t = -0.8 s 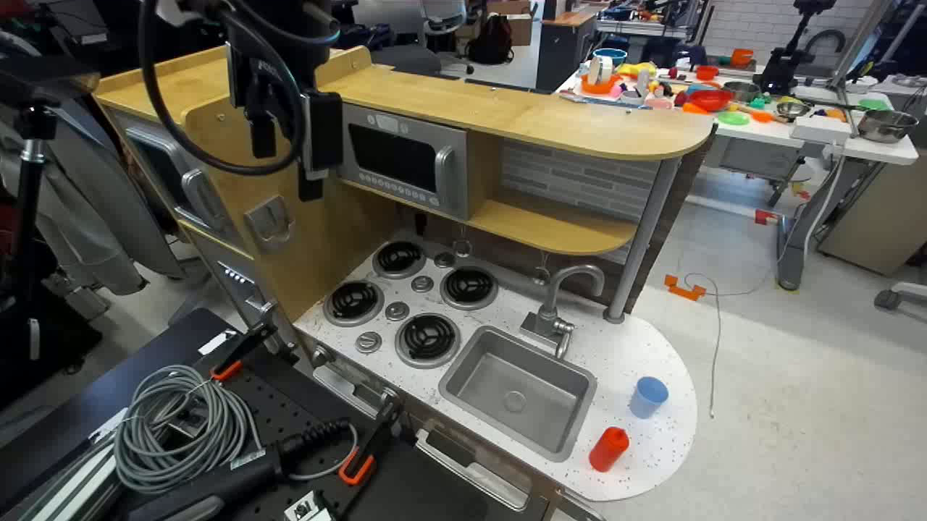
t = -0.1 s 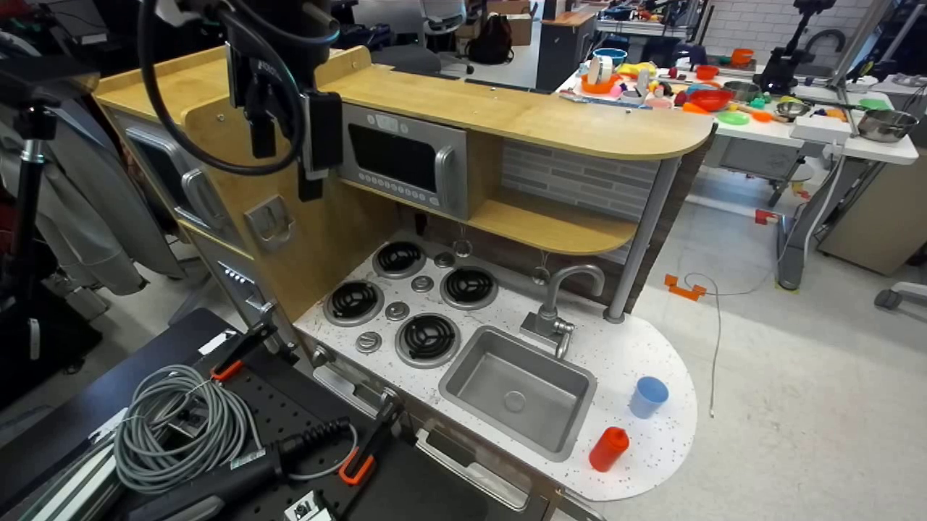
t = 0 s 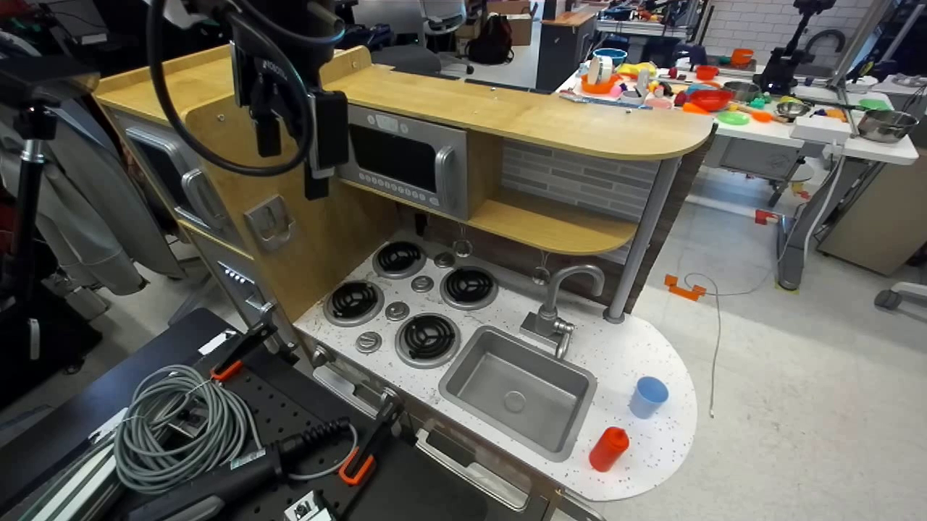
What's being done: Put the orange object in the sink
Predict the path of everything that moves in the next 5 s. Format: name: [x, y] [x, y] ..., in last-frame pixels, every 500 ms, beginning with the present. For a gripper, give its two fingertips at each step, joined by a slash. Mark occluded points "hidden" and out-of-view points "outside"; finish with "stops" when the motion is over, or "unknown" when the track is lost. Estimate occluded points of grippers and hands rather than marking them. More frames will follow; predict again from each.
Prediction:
gripper: [317, 197]/[273, 159] [424, 229]/[376, 187] [544, 285]/[495, 241] [622, 328]/[568, 285] [663, 383]/[600, 341] [660, 410]/[596, 372] [653, 431]/[590, 397] [646, 444]/[584, 411] [643, 454]/[582, 421] [636, 461]/[583, 433] [626, 452]/[601, 440]

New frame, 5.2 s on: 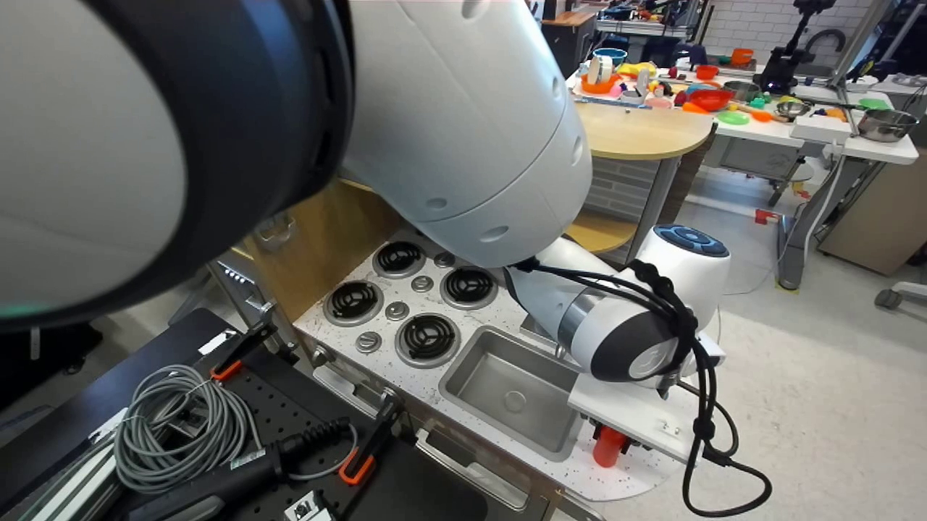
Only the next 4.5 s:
orange plastic bottle: [610, 444] [573, 416] [540, 393] [536, 398] [532, 402] [546, 412] stops
gripper: [623, 448]/[599, 436] [584, 412]/[562, 403] [548, 393]/[528, 386] [536, 391]/[516, 384] [541, 402]/[522, 396] [560, 414]/[535, 407] [574, 409]/[525, 397] [590, 383]/[539, 371] [654, 390]/[592, 367] [703, 404]/[632, 367]

